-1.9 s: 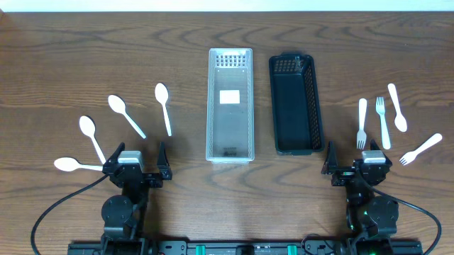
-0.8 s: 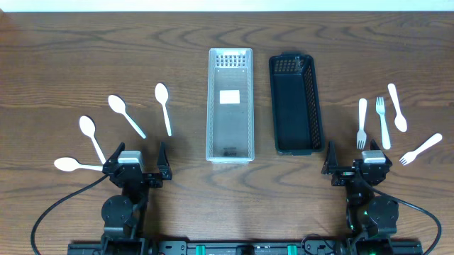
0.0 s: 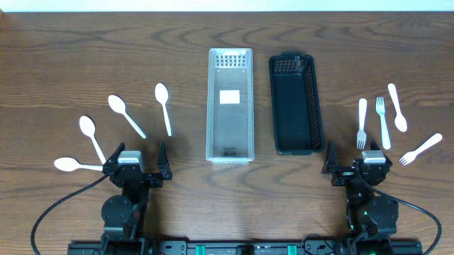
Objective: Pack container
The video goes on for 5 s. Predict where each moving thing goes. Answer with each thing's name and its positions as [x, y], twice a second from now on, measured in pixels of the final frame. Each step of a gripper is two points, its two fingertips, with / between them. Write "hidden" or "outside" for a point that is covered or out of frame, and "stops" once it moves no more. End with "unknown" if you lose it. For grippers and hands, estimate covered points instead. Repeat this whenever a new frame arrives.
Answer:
black plastic basket: [296, 103] [296, 103] [296, 103] [296, 103] [296, 103] [286, 104] [276, 105] stops
robot's left gripper: [124, 144]/[162, 144] [127, 145]/[164, 145] [116, 137]/[157, 134] [141, 114]/[153, 113] [167, 112]/[169, 112] [178, 115]/[178, 115] [178, 115]/[178, 115] [170, 117]/[183, 117] [126, 112]/[165, 110] [108, 117]/[148, 109] [108, 117]/[148, 110]
robot's right gripper: [331, 142]/[371, 141] [326, 143]/[363, 142] [334, 119]/[376, 117] [342, 105]/[342, 105] [331, 108]/[331, 108] [313, 103]/[313, 103] [300, 103]/[301, 103] [308, 104]/[319, 103] [365, 99]/[403, 108] [352, 128]/[385, 137] [342, 136]/[373, 145]

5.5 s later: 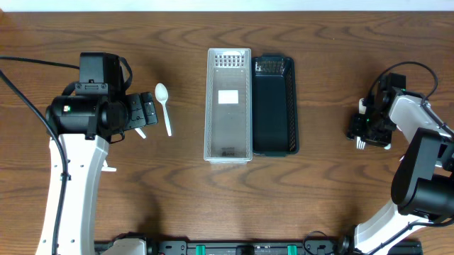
white plastic fork: [361, 124] [356, 117] [351, 110] [326, 85] [277, 92] [267, 110] stops
robot's right gripper: [349, 137]/[368, 143] [354, 137]/[364, 140] [355, 136]/[363, 139] [318, 88]/[328, 88] [276, 112]/[285, 112] [277, 89]/[303, 88] [386, 87]/[417, 100] [366, 116]/[396, 124] [364, 113]/[393, 119] [362, 112]/[391, 117] [367, 116]/[383, 119]

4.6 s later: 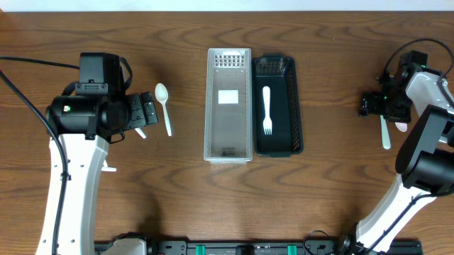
pale mint plastic fork: [383, 123] [381, 123] [377, 123] [358, 104] [309, 75] [274, 77] [271, 78] stops
robot's right gripper: [361, 114]/[390, 119] [369, 117]/[381, 119] [373, 117]/[378, 118] [365, 114]/[370, 115] [294, 75]/[300, 75] [277, 101]/[283, 101] [340, 55]/[354, 57] [345, 62]/[345, 62] [291, 73]/[291, 73] [286, 69]/[286, 69] [283, 76]/[283, 76]

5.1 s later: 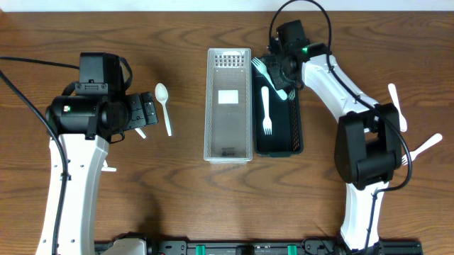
pale mint plastic fork: [270, 79] [270, 84] [276, 97] [279, 102] stops
robot's right gripper: [283, 77]/[283, 77] [282, 89]/[282, 89] [277, 105]/[277, 105] [296, 54]/[296, 54] [327, 86]/[327, 86] [304, 101]/[304, 101] [303, 101]/[303, 101] [373, 63]/[410, 74] [395, 108]/[431, 116] [390, 106]/[423, 111] [381, 105]/[412, 108]

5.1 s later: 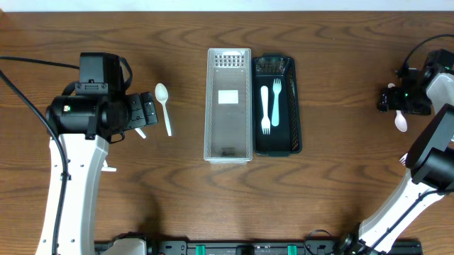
white plastic spoon: [397, 108] [396, 108] [394, 108] [365, 107] [328, 105] [292, 104] [272, 118] stops
robot's right gripper: [380, 107]/[409, 110] [385, 107]/[402, 109] [390, 107]/[397, 108] [393, 107]/[395, 108] [374, 66]/[376, 66] [292, 92]/[294, 92] [268, 114]/[276, 114] [298, 67]/[316, 69] [440, 83]/outside [419, 128]/[435, 157] [409, 135]/[426, 161]

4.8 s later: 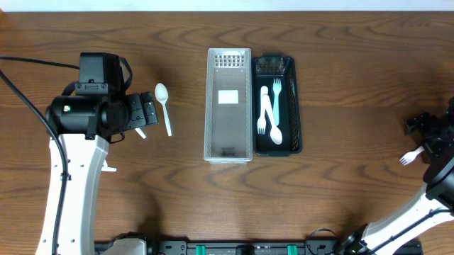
white plastic fork: [421, 149] [420, 148] [420, 147] [415, 134] [346, 92] [281, 99] [281, 108] [281, 116] [281, 121] stops
robot's left gripper: [108, 117]/[148, 110] [108, 117]/[148, 110] [108, 117]/[148, 110] [108, 117]/[148, 110] [108, 117]/[148, 110] [108, 117]/[148, 110] [108, 117]/[148, 109] [116, 93]/[158, 88] [136, 92]/[168, 86] [145, 96]/[175, 89] [151, 106]/[180, 99]
robot's right gripper: [410, 134]/[427, 162] [411, 139]/[423, 157] [415, 145]/[418, 151] [414, 145]/[415, 146] [338, 78]/[340, 79] [273, 111]/[275, 111] [261, 109]/[284, 107] [343, 60]/[370, 69] [352, 96]/[377, 105] [350, 100]/[374, 108] [350, 100]/[374, 108]

